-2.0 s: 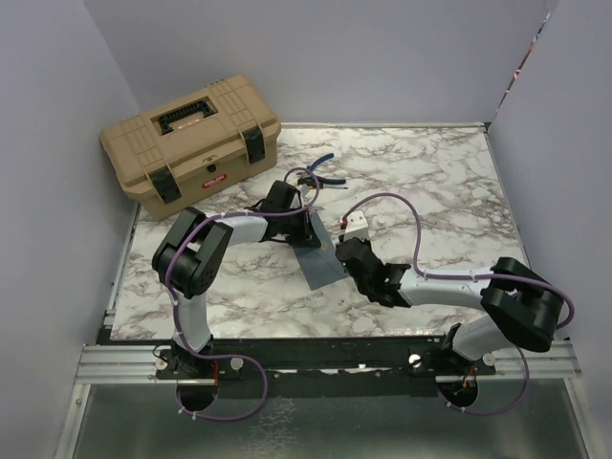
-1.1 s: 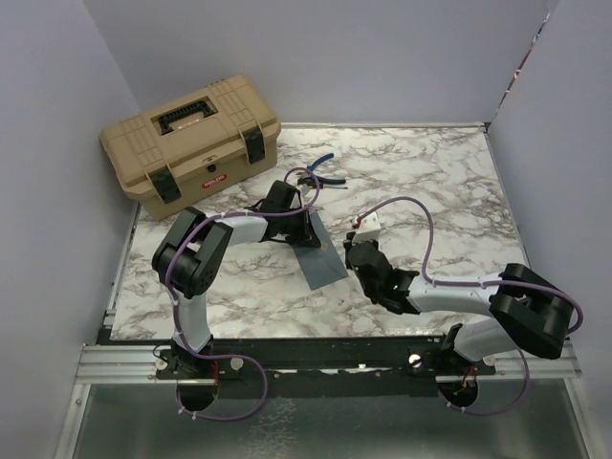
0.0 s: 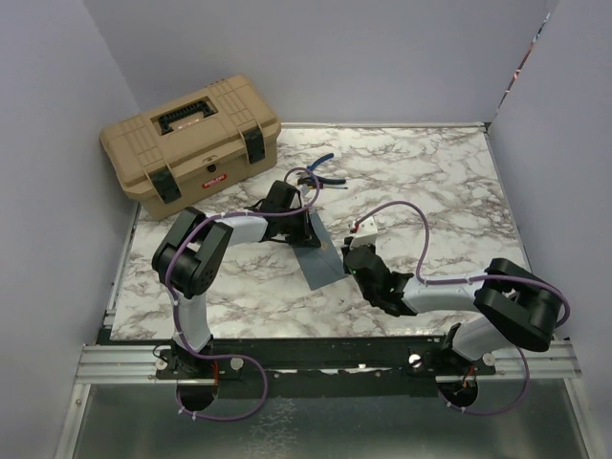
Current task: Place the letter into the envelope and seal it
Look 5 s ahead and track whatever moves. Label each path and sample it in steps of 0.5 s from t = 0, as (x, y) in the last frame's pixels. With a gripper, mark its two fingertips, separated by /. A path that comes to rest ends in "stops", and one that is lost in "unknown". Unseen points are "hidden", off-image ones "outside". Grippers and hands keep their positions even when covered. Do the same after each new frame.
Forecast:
grey-blue envelope: (315, 251) (315, 251) (315, 251) (315, 251) (313, 251) (312, 251) (311, 251) (307, 251) (302, 251) stops
green and white glue stick: hidden hidden hidden hidden hidden hidden hidden (346, 251) (338, 241) (330, 227) (328, 222)
robot's left gripper: (320, 243)/(320, 243) (320, 243)/(320, 243) (319, 243)/(319, 243) (319, 243)/(319, 243) (319, 244)/(319, 244) (317, 245)/(317, 245) (316, 246)/(316, 246) (312, 246)/(319, 245) (304, 234)/(327, 233) (320, 223)/(335, 225) (330, 221)/(333, 221)
robot's right gripper: (346, 245)/(349, 244) (348, 248)/(351, 247) (347, 248)/(350, 247) (345, 248)/(348, 247) (342, 246)/(346, 246) (339, 246)/(343, 245) (347, 244)/(350, 243) (344, 249)/(347, 249) (336, 233)/(338, 234) (328, 217)/(329, 219) (325, 212)/(326, 213)

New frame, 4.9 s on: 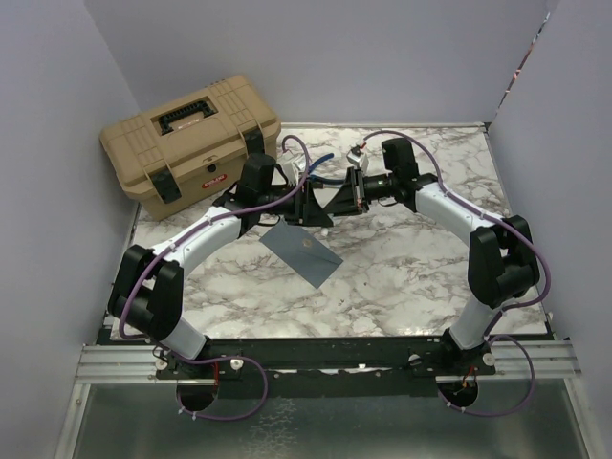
green and white glue stick: (328, 223) (329, 219) (332, 212) (330, 201) (330, 196) (327, 193) (325, 196) (322, 199) (319, 205) (321, 212) (322, 219)
robot's left gripper: (328, 223)/(333, 223) (334, 218)/(334, 218) (335, 213)/(336, 213) (334, 199)/(334, 199) (334, 196)/(334, 195) (334, 193)/(334, 193) (333, 191)/(334, 190) (325, 197)/(340, 184) (322, 205)/(333, 197) (323, 212)/(327, 209) (325, 214)/(326, 213)
robot's right gripper: (325, 212)/(326, 214) (326, 208)/(327, 211) (329, 190)/(338, 207) (335, 196)/(347, 207) (328, 199)/(337, 204) (325, 201)/(331, 204) (324, 201)/(326, 202) (323, 213)/(325, 213) (324, 222)/(325, 221) (326, 228)/(328, 227) (325, 229)/(328, 227)

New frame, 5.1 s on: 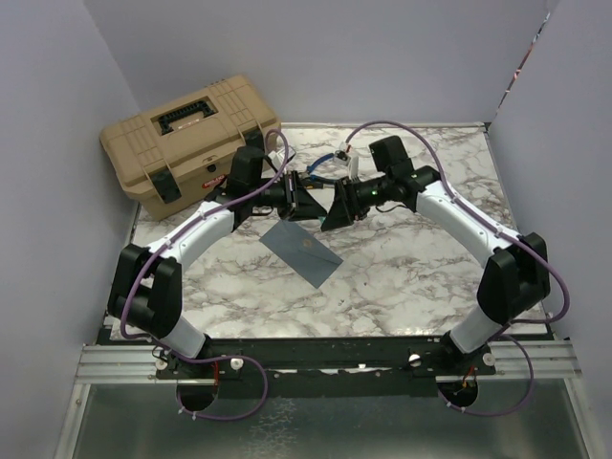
green and white glue stick: (322, 219) (318, 204) (317, 193) (314, 196) (313, 197) (313, 195) (315, 191) (316, 189) (317, 189) (319, 188) (320, 185)
small white glue cap: (379, 225) (379, 225) (379, 225) (379, 225) (379, 225) (369, 217) (345, 196) (333, 187) (331, 191) (332, 192) (335, 188)
robot's left gripper: (325, 214)/(326, 213) (318, 198)/(319, 196) (312, 187)/(314, 185) (310, 191)/(312, 189) (309, 191)/(311, 189) (309, 191)/(310, 189) (311, 184)/(312, 182) (312, 183)/(313, 181) (313, 183)/(314, 181) (313, 181)/(314, 179) (314, 177)/(315, 175)
robot's right gripper: (322, 227)/(329, 223) (339, 195)/(357, 195) (367, 214)/(389, 218) (375, 219)/(392, 222) (377, 219)/(387, 221) (378, 219)/(379, 219) (344, 181)/(344, 181) (337, 187)/(337, 187) stops

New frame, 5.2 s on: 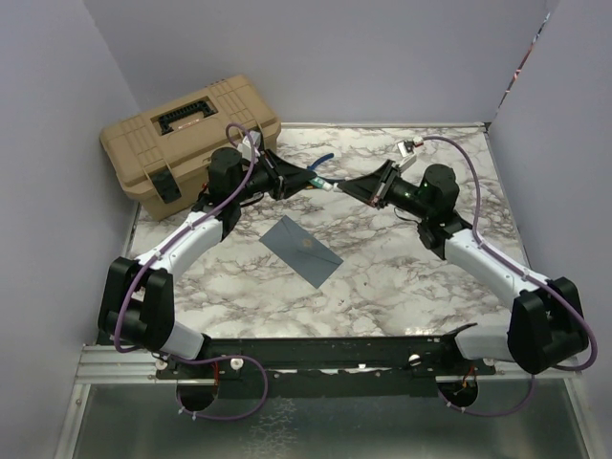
green and white glue stick: (321, 184) (322, 181) (322, 179) (322, 179) (322, 179) (321, 178) (321, 177) (320, 175) (319, 173) (318, 167) (318, 162)
small white glue cap: (337, 186) (337, 184) (338, 181) (336, 181) (335, 180) (334, 179) (333, 178) (330, 177) (328, 175) (328, 170) (328, 165)
robot's left gripper: (314, 177)/(315, 175) (313, 172)/(313, 169) (314, 175)/(314, 171) (315, 174)/(314, 171) (314, 176)/(314, 173) (314, 175)/(313, 171) (313, 173)/(313, 170) (314, 173)/(313, 170) (315, 171)/(314, 168) (317, 167)/(317, 164) (319, 160)/(319, 157)
robot's right gripper: (340, 186)/(340, 186) (346, 180)/(347, 180) (342, 179)/(343, 179) (340, 180)/(340, 180) (339, 179)/(339, 180) (338, 177)/(338, 178) (335, 177)/(335, 177) (333, 176)/(333, 176) (331, 175)/(331, 175) (330, 172)/(331, 172) (331, 165)/(331, 165)

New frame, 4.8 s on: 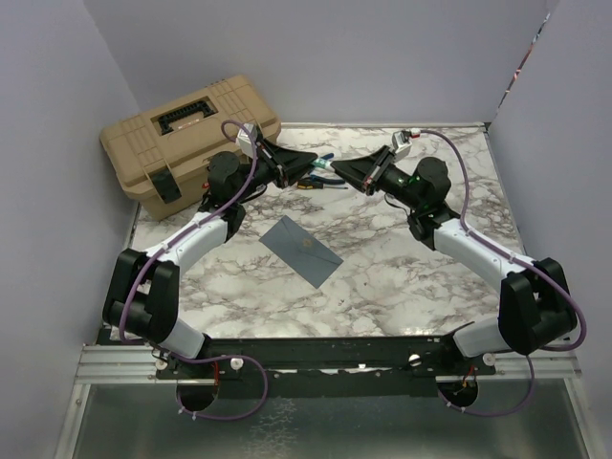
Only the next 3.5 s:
green and white glue stick: (318, 163) (318, 161) (318, 159) (316, 164) (307, 187) (305, 207) (308, 200) (308, 195)
small white glue cap: (329, 165) (328, 164) (327, 161) (326, 166) (315, 190) (313, 209) (317, 201) (318, 196)
robot's left gripper: (319, 161)/(319, 158) (318, 159)/(318, 157) (318, 158)/(318, 156) (315, 165)/(316, 162) (301, 184)/(301, 182) (299, 210)/(300, 207) (299, 206)/(305, 189) (278, 195)/(301, 178)
robot's right gripper: (331, 167)/(331, 168) (330, 164)/(330, 164) (328, 162)/(328, 162) (327, 167)/(328, 172) (342, 180)/(355, 195) (353, 202)/(373, 216) (360, 206)/(382, 218) (379, 208)/(404, 218)

